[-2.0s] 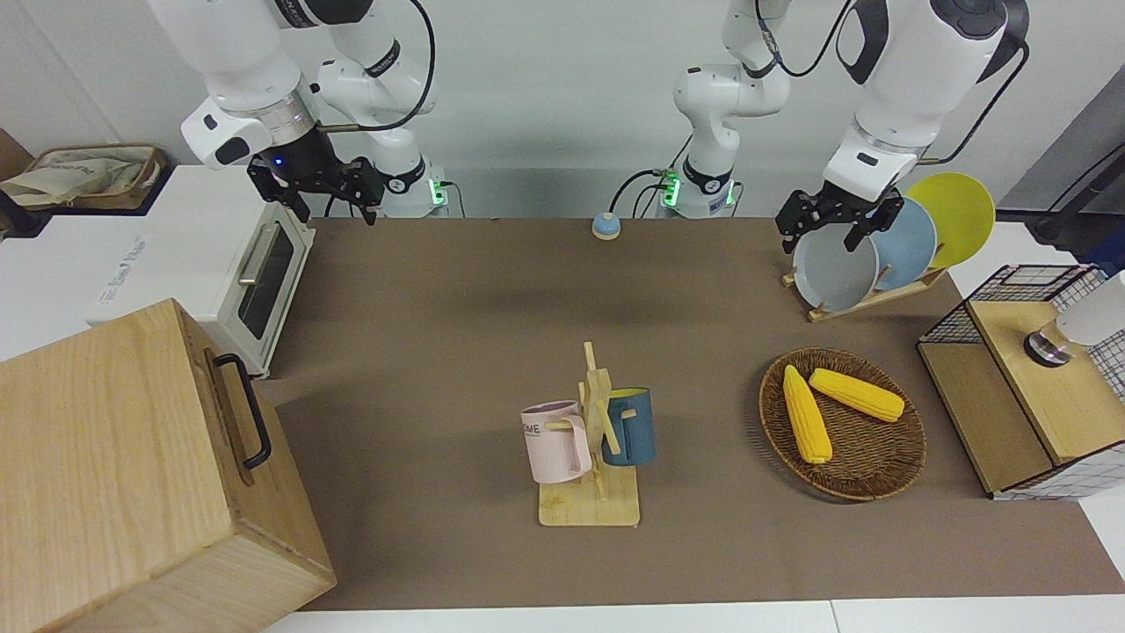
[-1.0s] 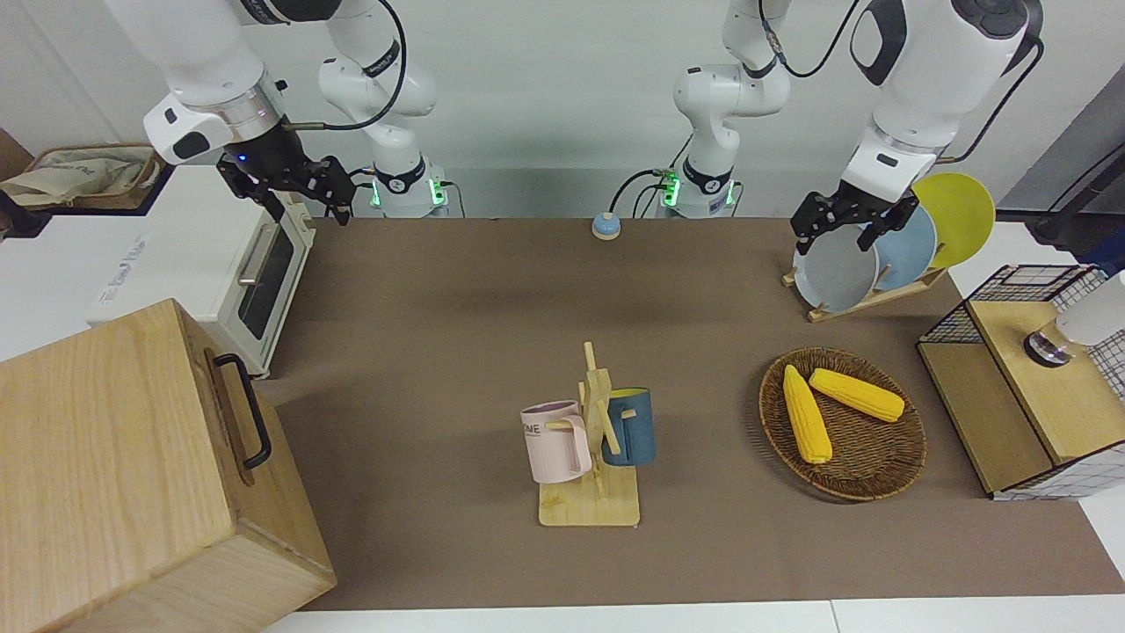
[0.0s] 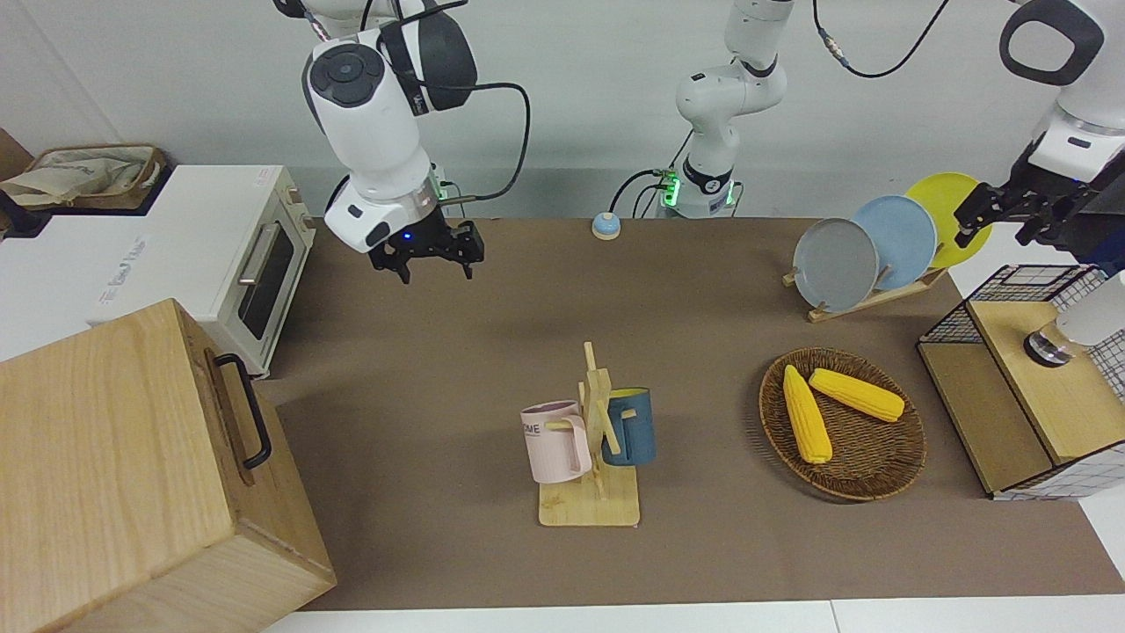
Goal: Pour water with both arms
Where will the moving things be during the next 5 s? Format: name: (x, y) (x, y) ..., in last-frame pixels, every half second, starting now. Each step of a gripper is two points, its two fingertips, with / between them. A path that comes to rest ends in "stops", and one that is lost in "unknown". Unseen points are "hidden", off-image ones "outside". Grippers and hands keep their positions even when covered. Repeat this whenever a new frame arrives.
pink mug: (556, 441) (556, 441) (556, 441) (556, 441) (556, 441) (555, 441) (553, 440) (538, 444) (498, 442) (492, 397) (485, 352)
white bottle with metal end: (1085, 320) (1085, 320) (1085, 320) (1085, 320) (1085, 320) (1086, 320) (1089, 320) (1098, 317) (1098, 301) (1052, 276) (1007, 251)
left gripper: (406, 283)/(469, 278) (447, 339)/(509, 331) (467, 398)/(528, 382) (482, 419)/(544, 397) (500, 430)/(539, 408) (514, 431)/(526, 417) (514, 433)/(521, 423) (499, 436)/(505, 425) (463, 430)/(468, 418) (466, 384)/(473, 373) (469, 338)/(478, 329)
right gripper: (962, 246)/(1021, 243) (1023, 241)/(1072, 248) (1048, 247)/(1094, 256) (1071, 288)/(1111, 274) (1068, 312)/(1109, 291) (1066, 322)/(1102, 302) (1074, 327)/(1102, 306) (1090, 323)/(1115, 304) (1099, 302)/(1118, 285) (1036, 285)/(1069, 269) (974, 267)/(1019, 253)

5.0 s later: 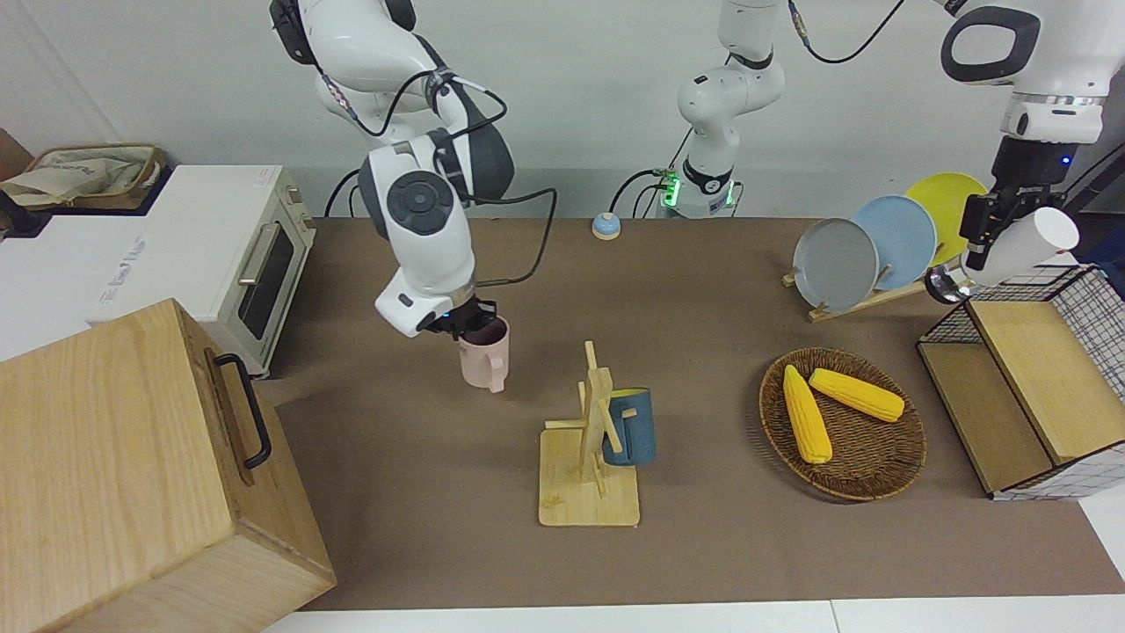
pink mug: (485, 352) (564, 321) (621, 315) (672, 316) (676, 320) stops
white bottle with metal end: (1007, 251) (909, 253) (849, 252) (798, 251) (791, 251) (788, 250) (753, 251) (715, 249) (695, 248) (686, 254) (684, 261)
left gripper: (469, 338)/(478, 329) (556, 305)/(565, 297) (613, 300)/(623, 292) (663, 301)/(673, 294) (647, 292)/(677, 292) (626, 283)/(677, 290) (527, 252)/(586, 262) (382, 245)/(448, 252) (297, 235)/(366, 240) (284, 227)/(354, 232) (281, 225)/(352, 230)
right gripper: (974, 267)/(1019, 253) (880, 267)/(921, 255) (822, 266)/(863, 255) (773, 264)/(814, 255) (767, 263)/(807, 254) (764, 262)/(804, 253) (730, 259)/(772, 253) (694, 254)/(736, 250) (674, 252)/(716, 248) (664, 255)/(707, 254) (661, 258)/(705, 258)

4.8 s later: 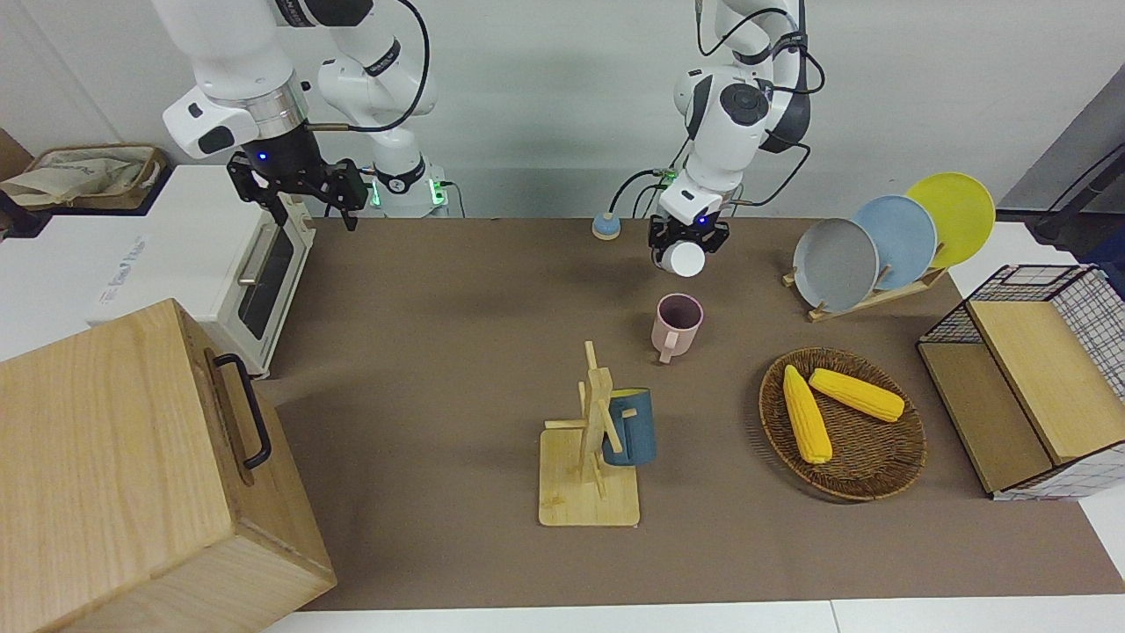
white bottle with metal end: (682, 258) (687, 265) (691, 271) (693, 269) (693, 265) (693, 264) (690, 266) (688, 264) (686, 259) (684, 253) (743, 247)
right gripper: (659, 257)/(703, 257) (664, 260)/(707, 260) (668, 262)/(710, 262) (670, 260)/(712, 260) (668, 256)/(712, 256) (668, 255)/(712, 255) (666, 256)/(710, 257) (664, 257)/(708, 257) (663, 257)/(707, 255) (661, 257)/(705, 252) (718, 255)/(761, 248)

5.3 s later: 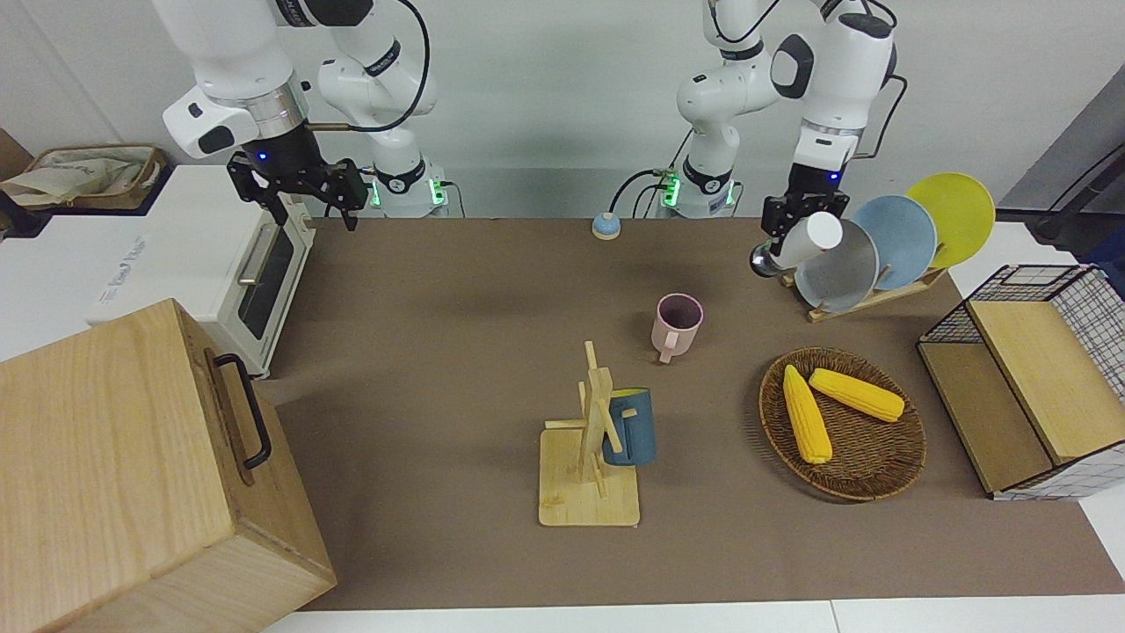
white bottle with metal end: (802, 243) (913, 232) (1019, 226) (1092, 247) (1113, 283) (1109, 324) (1102, 339) (1095, 350) stops
right gripper: (775, 253)/(817, 244) (882, 247)/(928, 233) (988, 242)/(1036, 225) (1085, 253)/(1119, 235) (1122, 276)/(1123, 257) (1115, 321)/(1123, 301) (1102, 339)/(1123, 320) (1090, 355)/(1122, 334) (1090, 355)/(1123, 332) (1085, 338)/(1123, 315) (1073, 295)/(1119, 283)

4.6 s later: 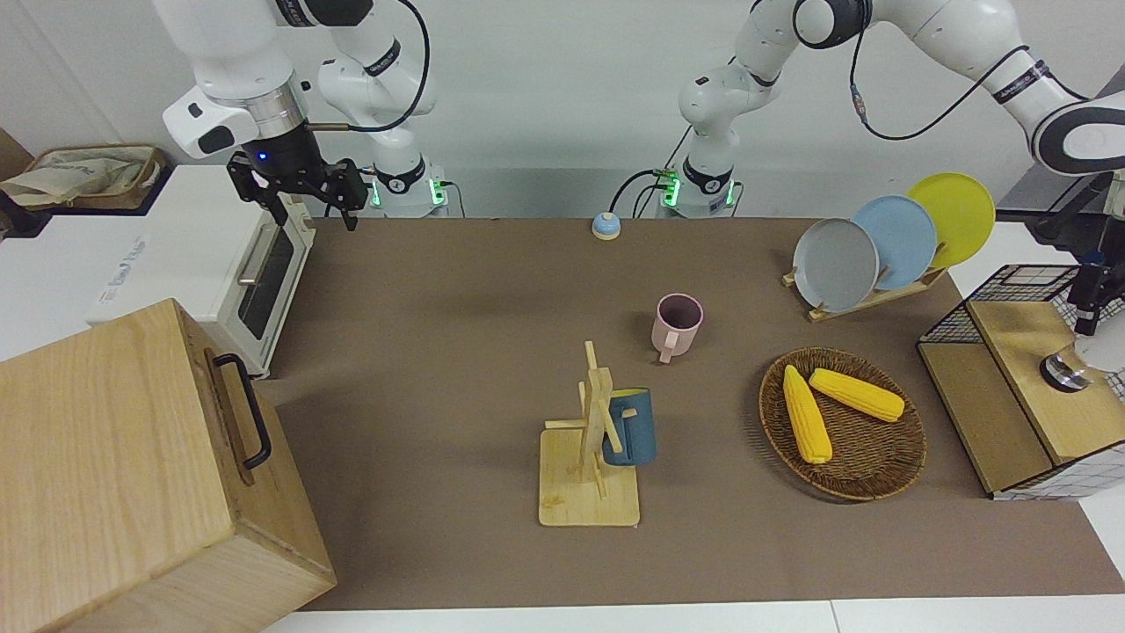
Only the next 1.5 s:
right gripper: (1085, 334)/(1123, 311) (1070, 286)/(1118, 276) (1000, 236)/(1055, 243) (901, 237)/(966, 239)

